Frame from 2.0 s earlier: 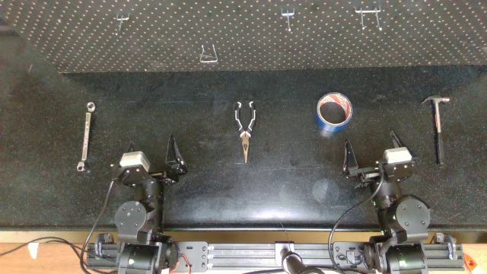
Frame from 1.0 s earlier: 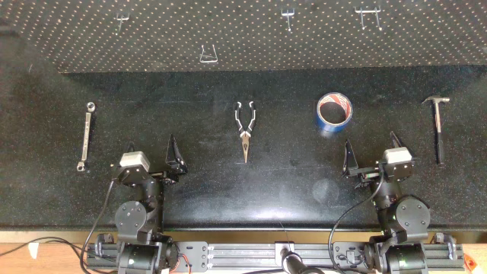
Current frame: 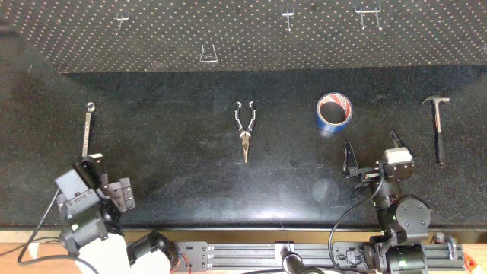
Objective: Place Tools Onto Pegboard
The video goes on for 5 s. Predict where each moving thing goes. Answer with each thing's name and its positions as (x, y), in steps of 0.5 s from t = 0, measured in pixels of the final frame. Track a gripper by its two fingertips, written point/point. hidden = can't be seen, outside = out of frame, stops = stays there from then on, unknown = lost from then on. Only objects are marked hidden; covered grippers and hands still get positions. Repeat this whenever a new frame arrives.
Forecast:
silver wrench: (86, 137) (86, 137) (86, 137) (86, 137) (86, 137) (86, 137) (87, 134) (82, 130) (89, 111) (106, 85) (123, 59)
robot's left gripper: (73, 199)/(116, 189) (54, 163)/(93, 152) (67, 132)/(101, 132) (67, 129)/(100, 129) (71, 125)/(105, 125) (72, 125)/(105, 125) (87, 126)/(92, 126) (81, 104)/(81, 104) (88, 97)/(88, 97) (138, 78)/(138, 78) (123, 54)/(123, 54)

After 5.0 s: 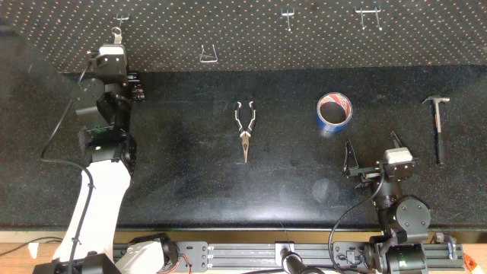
silver wrench: (123, 59) (118, 63) (113, 66) (116, 64) (122, 60) (126, 55) (135, 46) stops
robot's left gripper: (123, 54)/(123, 54) (123, 62)/(123, 62) (111, 63)/(111, 63) (122, 63)/(122, 63) (123, 58)/(123, 58) (117, 51)/(130, 50) (91, 86)/(138, 83) (157, 148)/(195, 145) (224, 117)/(259, 117) (226, 117)/(260, 114) (231, 118)/(265, 115)

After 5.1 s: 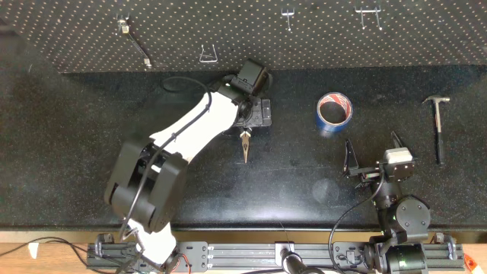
black and white pliers: (245, 129) (245, 129) (239, 128) (216, 120) (194, 91) (184, 54) (187, 45) (194, 42) (199, 43) (201, 47) (203, 51)
robot's left gripper: (231, 119)/(264, 116) (238, 117)/(257, 116) (240, 116)/(259, 115) (198, 123)/(220, 121) (173, 66)/(195, 61) (171, 35)/(193, 30) (176, 25)/(197, 21) (187, 28)/(208, 27) (190, 32)/(211, 31) (182, 36)/(221, 34) (147, 101)/(186, 99)

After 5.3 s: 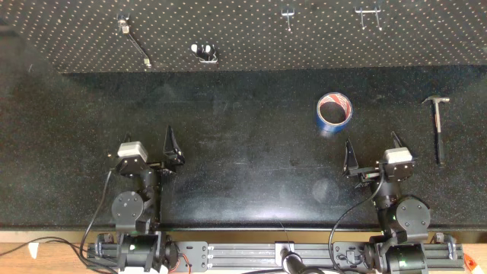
blue tape roll: (334, 112) (334, 112) (334, 112) (334, 112) (334, 112) (334, 112) (326, 96) (312, 68) (298, 41) (291, 30) (289, 29)
robot's left gripper: (131, 131)/(170, 126) (133, 141)/(172, 136) stops
robot's right gripper: (347, 136)/(390, 130) (347, 136)/(389, 130) (347, 136)/(390, 130) (351, 118)/(396, 112) (306, 106)/(344, 99) (295, 105)/(330, 108) (310, 114)/(323, 113) (286, 60)/(288, 60) (272, 31)/(274, 31) (272, 26)/(273, 25) (254, 38)/(295, 33)

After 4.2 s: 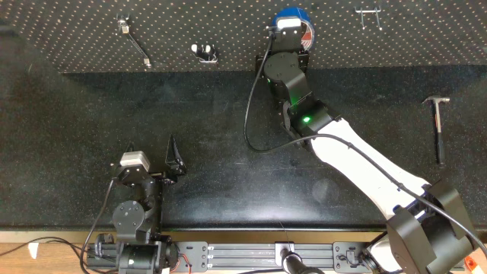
claw hammer: (438, 127) (438, 127) (438, 127) hidden (438, 127) (437, 127) (431, 115) (416, 66) (369, 49) (367, 39) (366, 31)
robot's right gripper: (273, 30)/(274, 30) (264, 27)/(280, 26) (266, 59)/(308, 51) (388, 133)/(431, 136) (419, 139)/(457, 142) (417, 143)/(455, 144) (435, 143)/(437, 143) (404, 66)/(406, 66) (368, 67)/(369, 66) (347, 87)/(386, 82) (346, 138)/(384, 135)

